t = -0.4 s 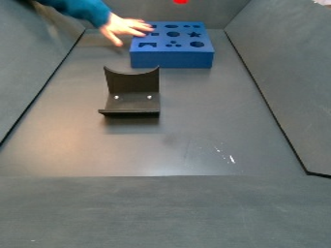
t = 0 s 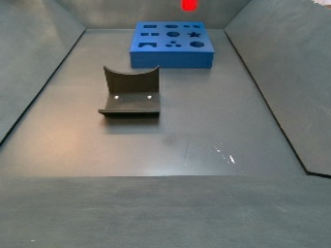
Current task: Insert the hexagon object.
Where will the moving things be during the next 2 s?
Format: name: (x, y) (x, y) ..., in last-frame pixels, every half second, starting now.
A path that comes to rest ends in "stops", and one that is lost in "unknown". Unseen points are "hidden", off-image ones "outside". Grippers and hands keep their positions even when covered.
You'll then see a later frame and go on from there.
red hexagonal peg: (189, 5) (199, 13) (203, 22) (200, 23) (198, 22)

